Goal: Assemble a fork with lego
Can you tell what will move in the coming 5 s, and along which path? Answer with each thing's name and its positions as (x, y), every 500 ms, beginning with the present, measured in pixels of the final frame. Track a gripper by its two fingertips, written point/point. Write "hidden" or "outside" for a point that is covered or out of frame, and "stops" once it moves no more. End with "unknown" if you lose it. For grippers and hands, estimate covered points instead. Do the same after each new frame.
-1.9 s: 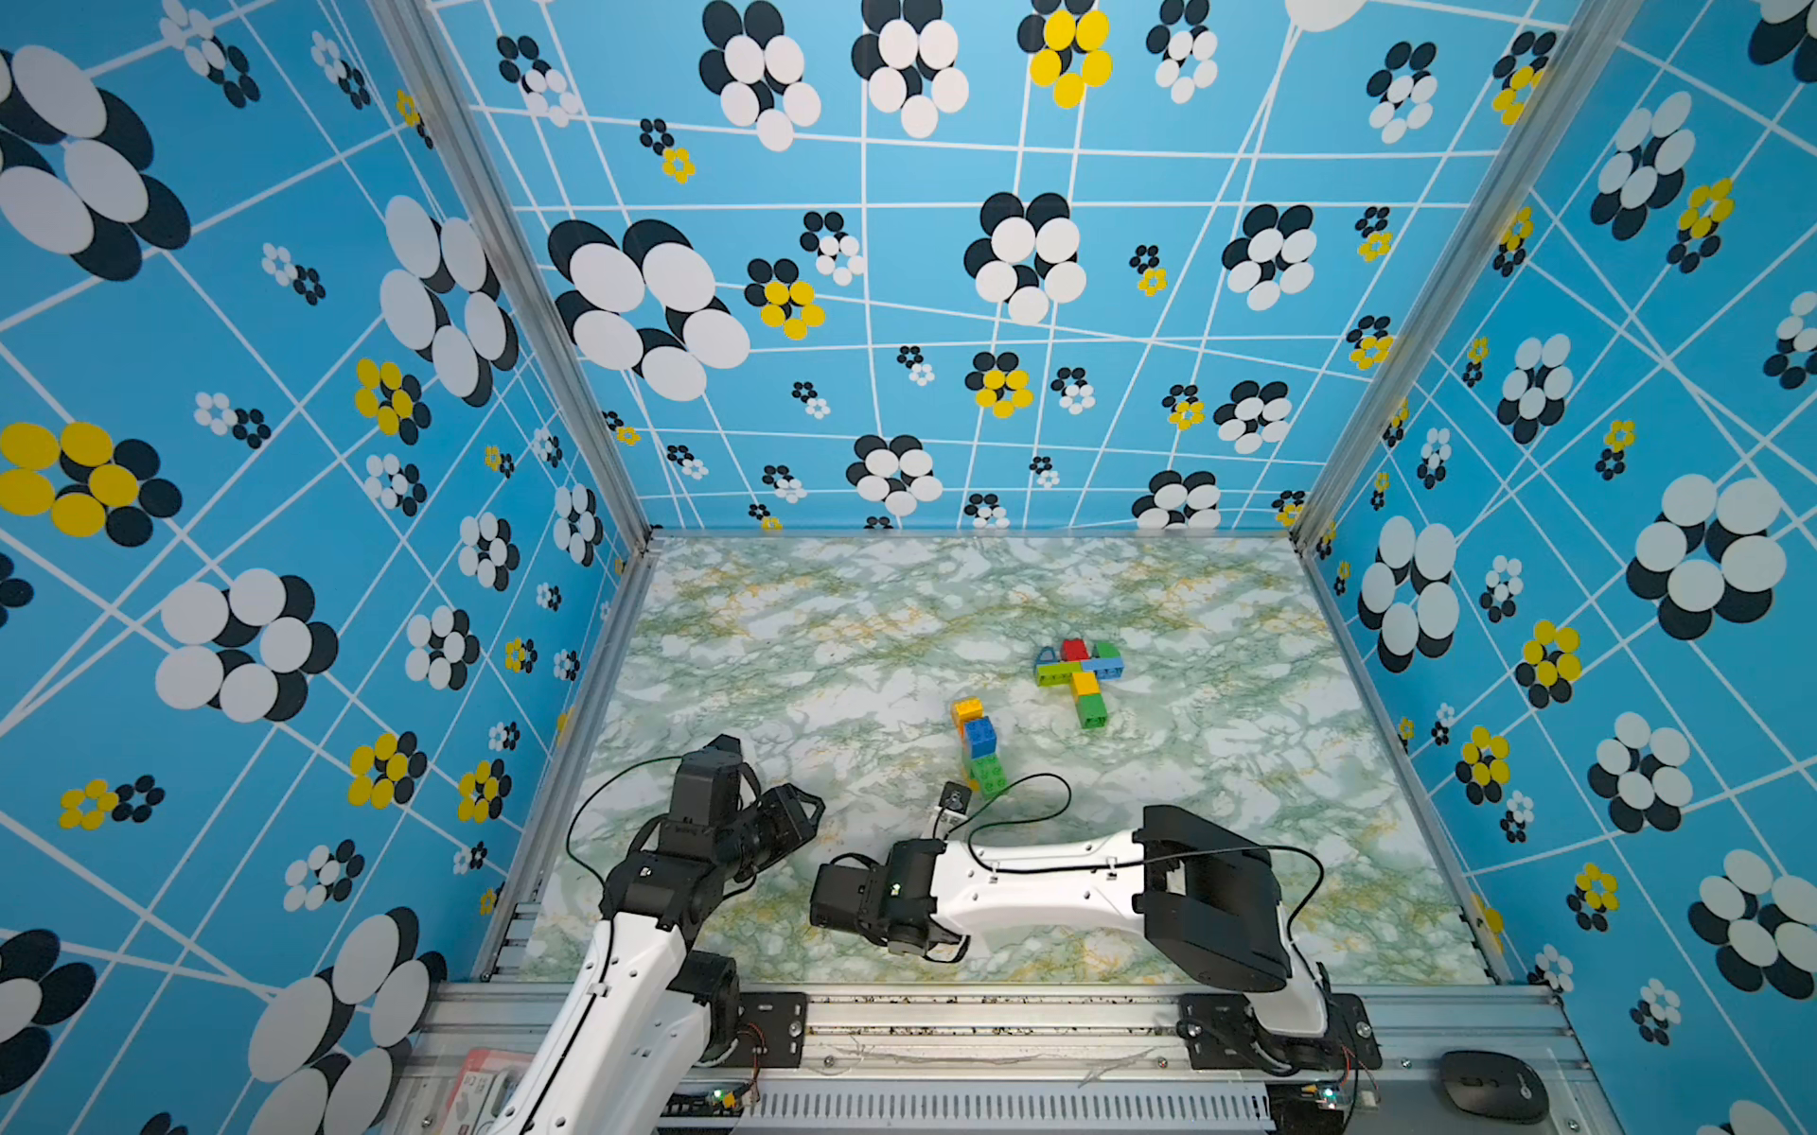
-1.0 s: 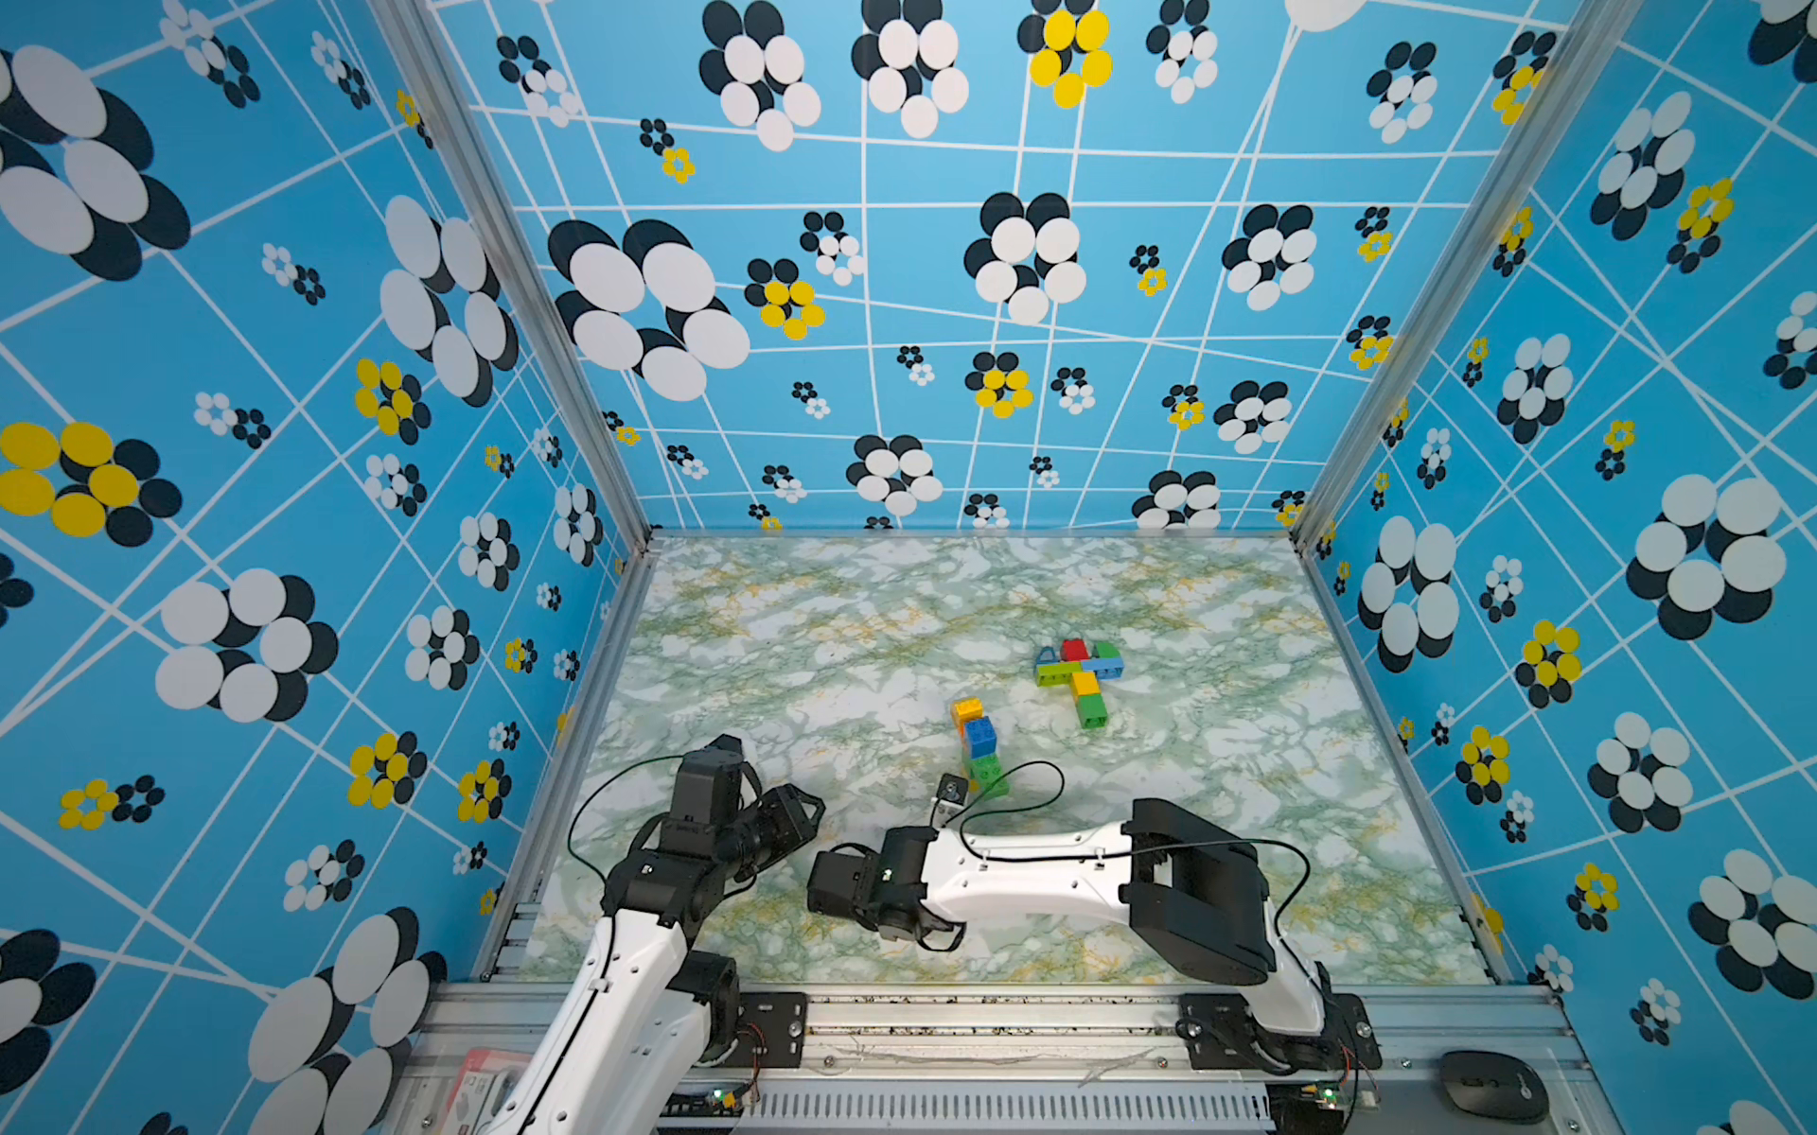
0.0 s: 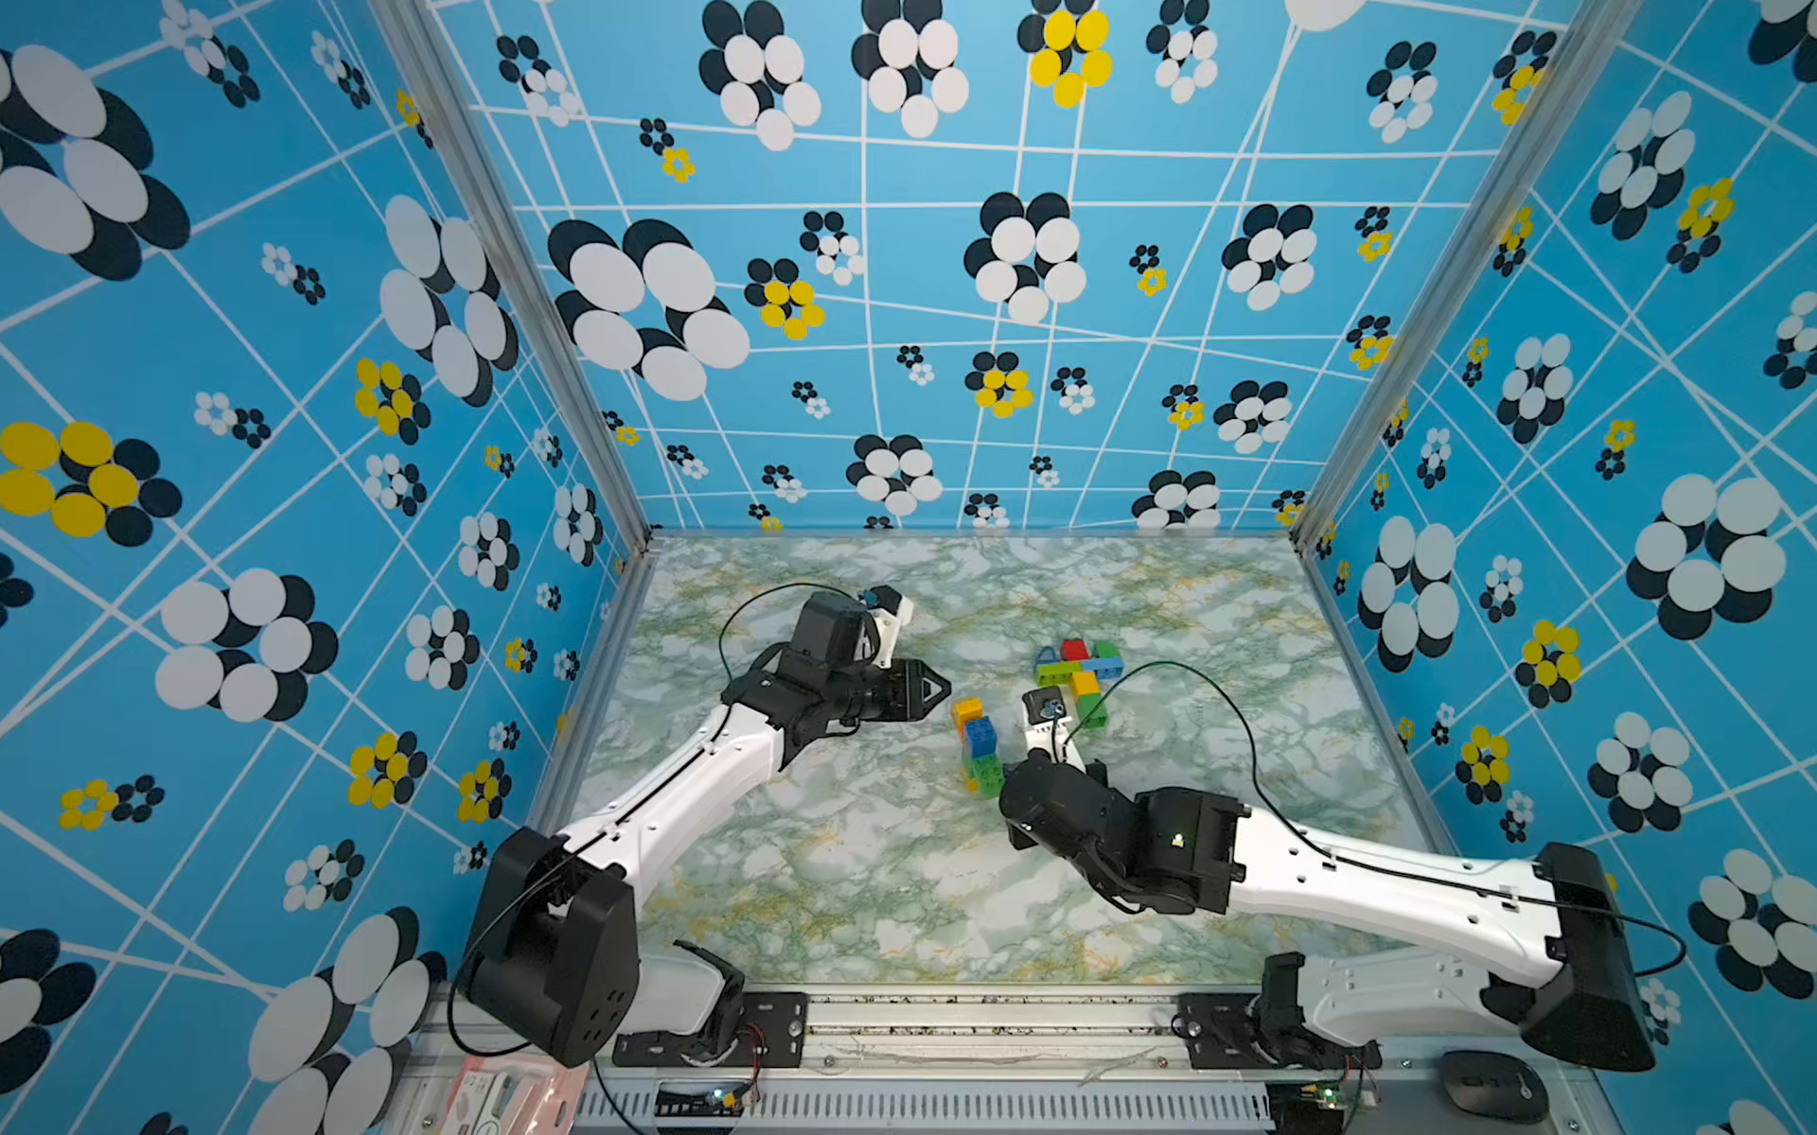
robot's left gripper: (931, 690)/(950, 689) (969, 700)/(983, 701) (979, 709)/(991, 711) stops
robot's right gripper: (1006, 769)/(1031, 762) (998, 768)/(1022, 759) (1001, 768)/(1025, 759) (999, 769)/(1022, 760) (996, 769)/(1017, 757) (992, 774)/(1012, 760) (988, 773)/(1008, 760) (986, 770)/(1005, 757) (983, 768)/(1003, 756) (980, 768)/(1000, 756) (969, 775)/(1012, 751)

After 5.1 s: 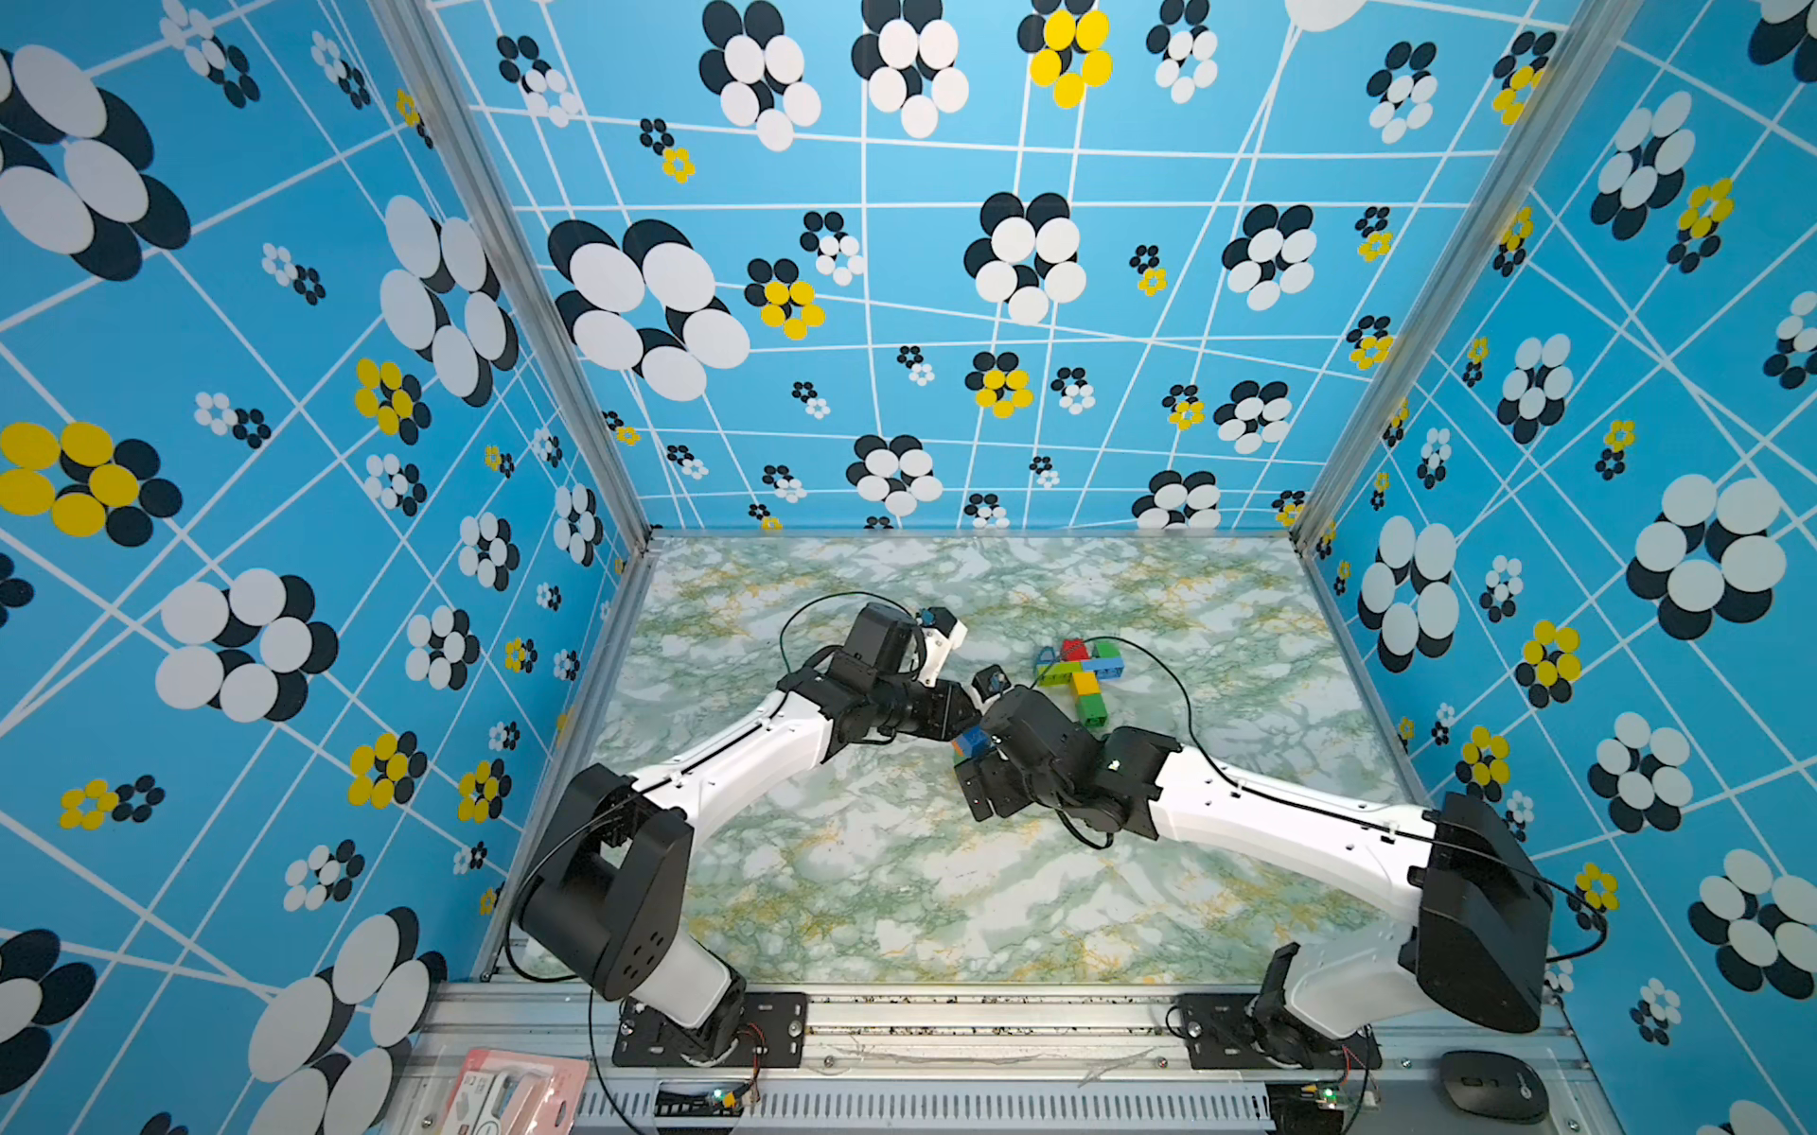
robot's right gripper: (960, 775)/(1023, 742) (998, 751)/(1062, 758) (999, 751)/(1039, 784) (987, 758)/(1013, 793) (987, 758)/(1005, 785) (989, 760)/(1003, 784) (999, 752)/(1026, 789) (981, 750)/(1006, 786) (982, 750)/(997, 779) (983, 750)/(995, 776) (994, 742)/(1022, 777)

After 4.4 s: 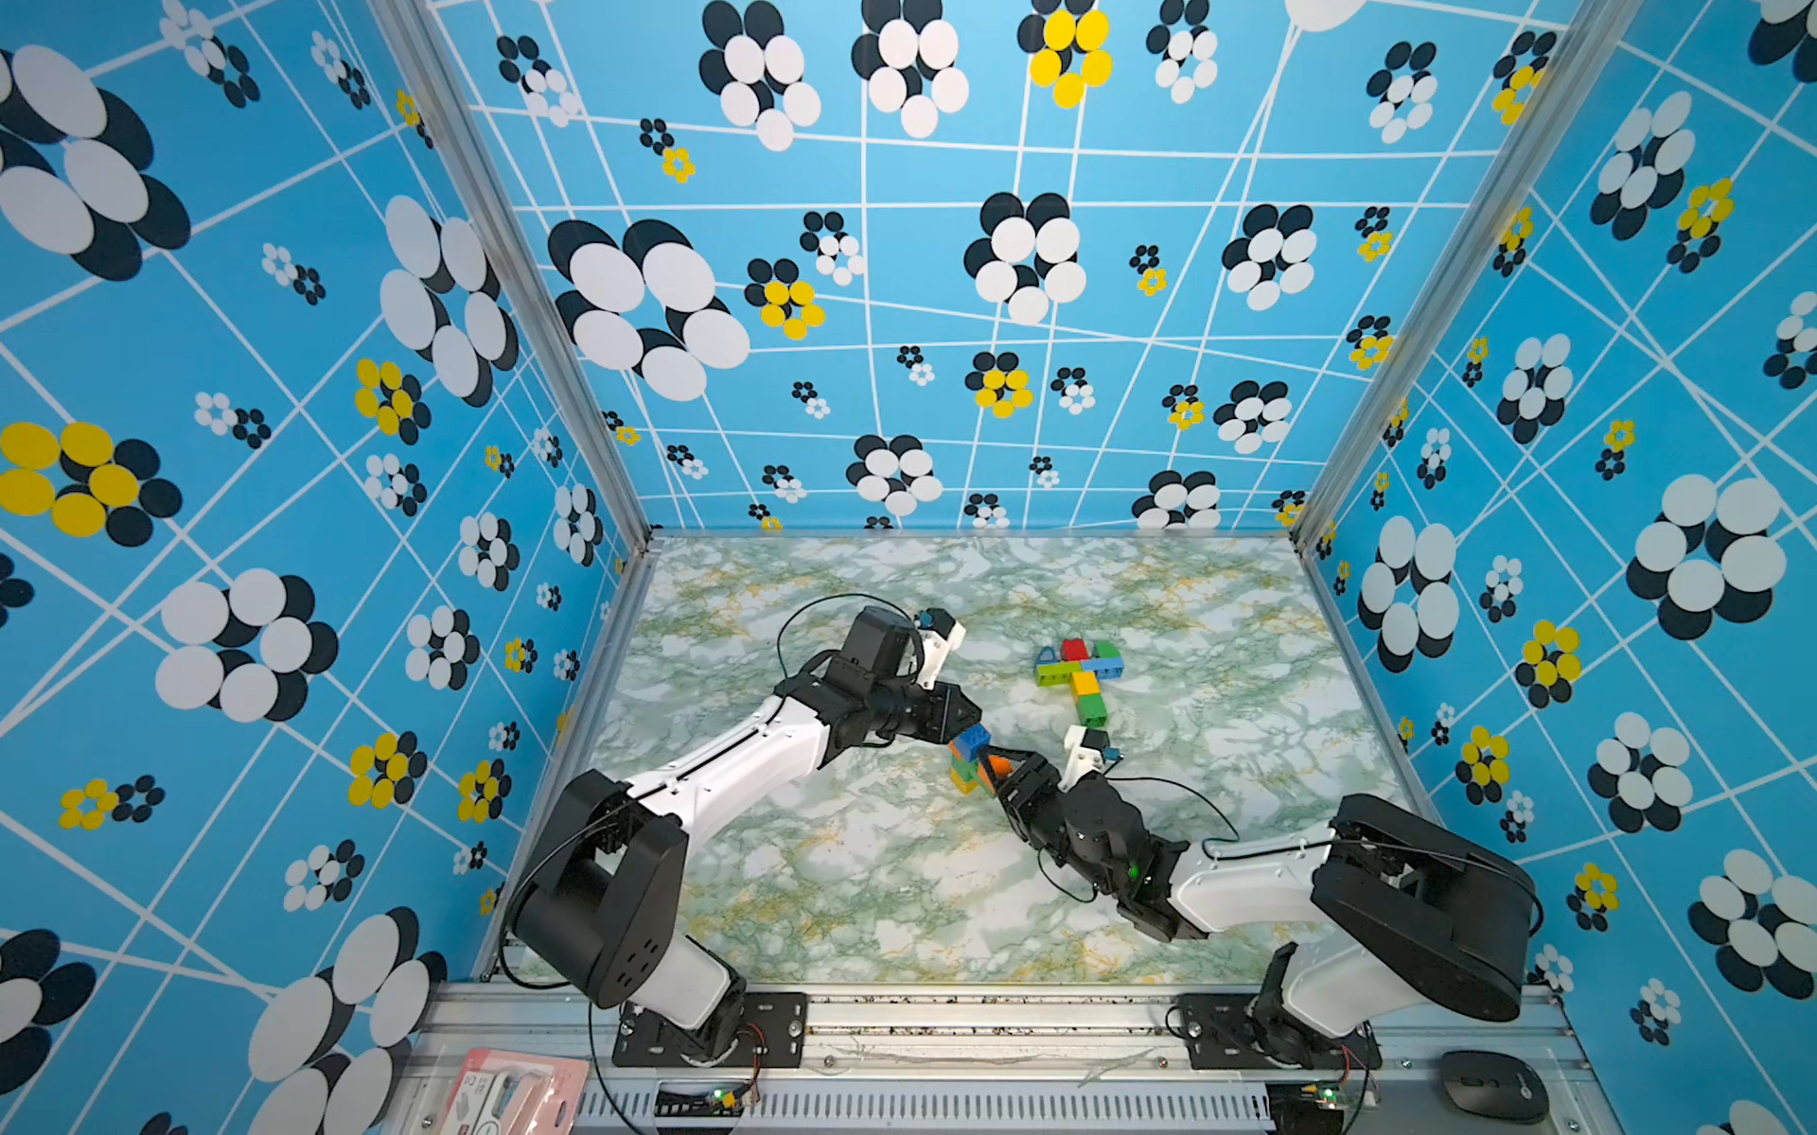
robot's left gripper: (973, 716)/(980, 718) (972, 715)/(979, 717) (972, 716)/(980, 717) (971, 717)/(980, 718) (966, 710)/(976, 712) (903, 689)/(914, 688) (896, 699)/(907, 698) (896, 699)/(907, 698) (883, 716)/(906, 714) (865, 752)/(917, 746) (871, 762)/(921, 755)
robot's right gripper: (983, 750)/(995, 775) (986, 745)/(1011, 782) (1001, 733)/(1055, 740) (977, 748)/(1033, 732) (961, 741)/(1015, 722) (953, 737)/(996, 719) (955, 739)/(986, 725) (959, 738)/(980, 728) (966, 744)/(987, 733) (1002, 736)/(1019, 740) (966, 745)/(976, 755)

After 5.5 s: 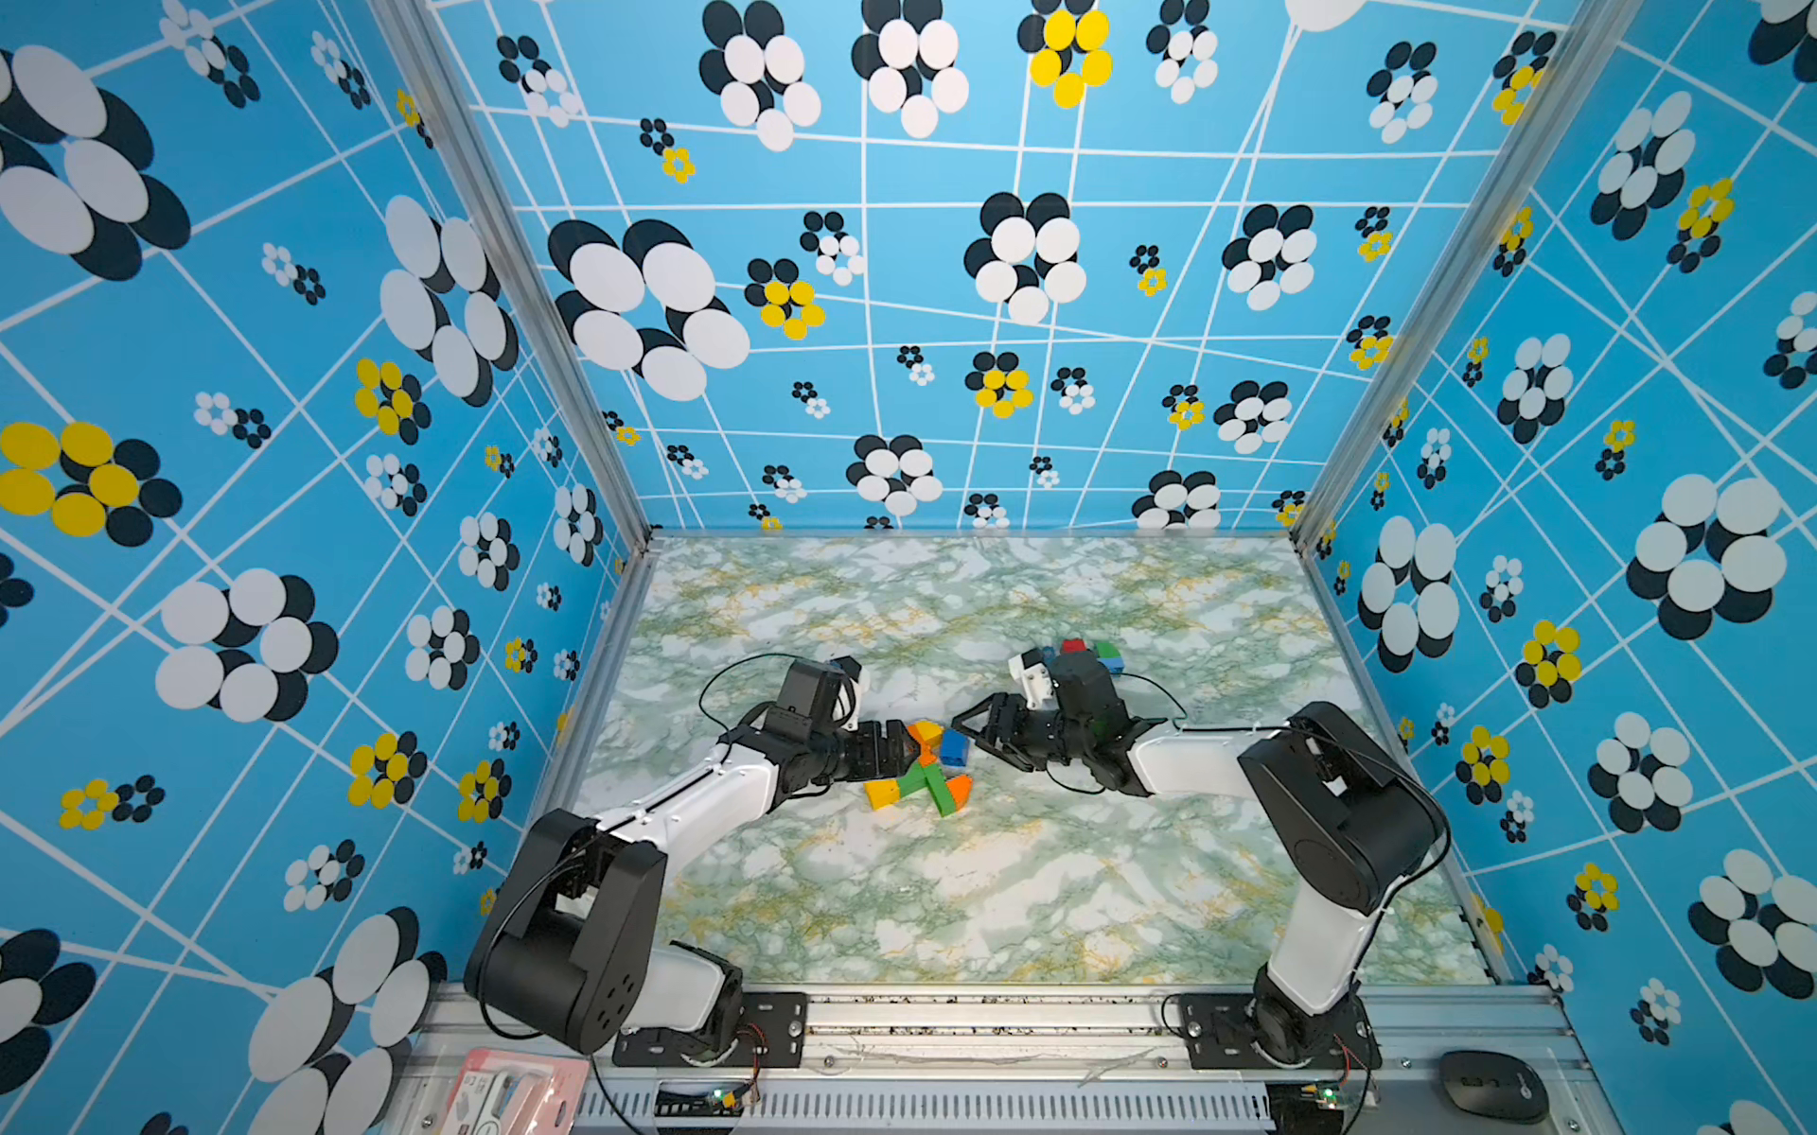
robot's left gripper: (866, 757)/(918, 750) (870, 751)/(913, 744) (858, 779)/(905, 769) (865, 787)/(909, 776) (873, 789)/(916, 779) (878, 789)/(917, 780) (881, 790)/(914, 782) (872, 801)/(913, 789) (885, 811)/(913, 800) stops
robot's right gripper: (954, 723)/(975, 740) (973, 746)/(1012, 748) (959, 713)/(992, 708) (945, 723)/(972, 720) (951, 748)/(977, 745) (961, 734)/(984, 731) (954, 725)/(972, 723) stops

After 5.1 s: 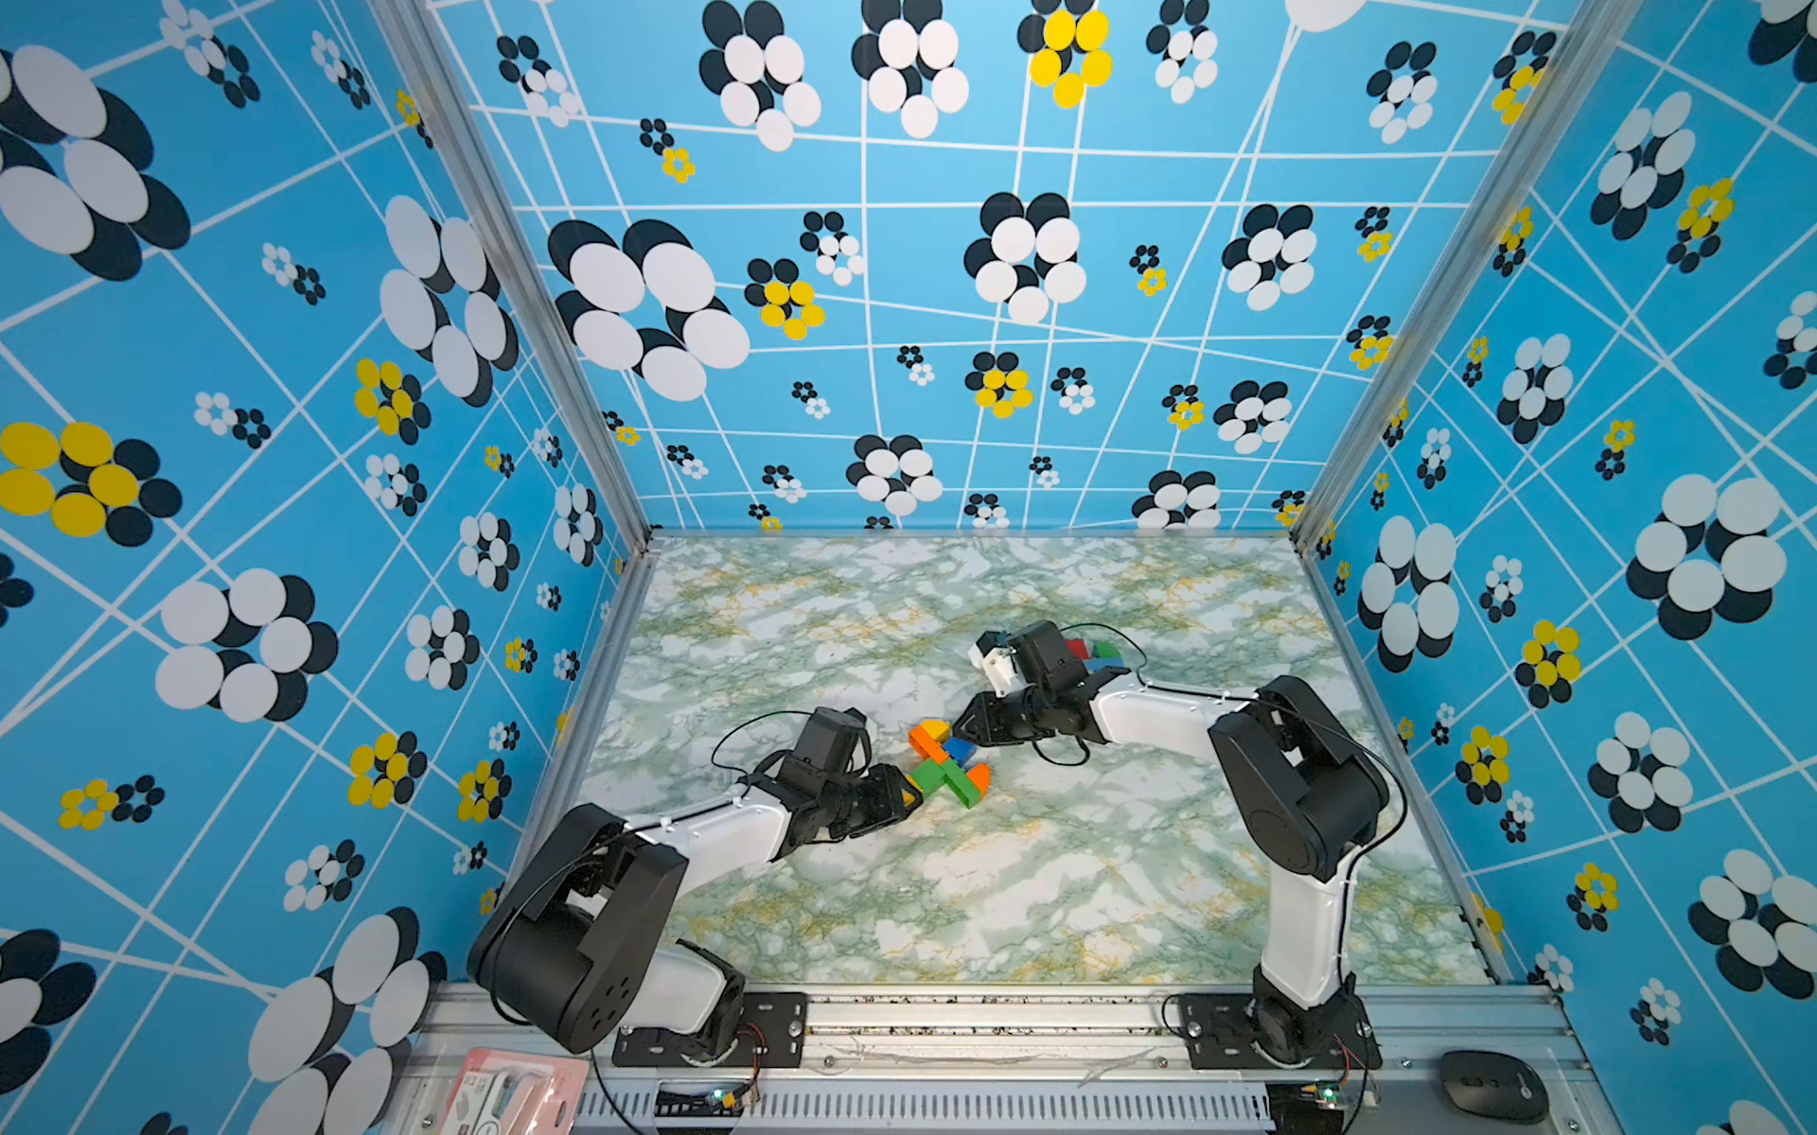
robot's left gripper: (897, 809)/(922, 799) (903, 807)/(927, 797) (907, 807)/(931, 797) (908, 807)/(931, 798) (908, 807)/(932, 798) (909, 806)/(932, 798) (910, 808)/(933, 799) (894, 815)/(941, 800) (867, 791)/(886, 785) (915, 815)/(933, 814) (797, 727)/(862, 712)
robot's right gripper: (953, 732)/(965, 732) (957, 729)/(969, 729) (968, 735)/(980, 735) (968, 745)/(989, 745) (975, 742)/(994, 742) (973, 742)/(984, 742) (967, 734)/(976, 733) (960, 715)/(985, 713) (981, 751)/(1010, 742) (1033, 745)/(1065, 740) (1133, 706)/(1208, 715)

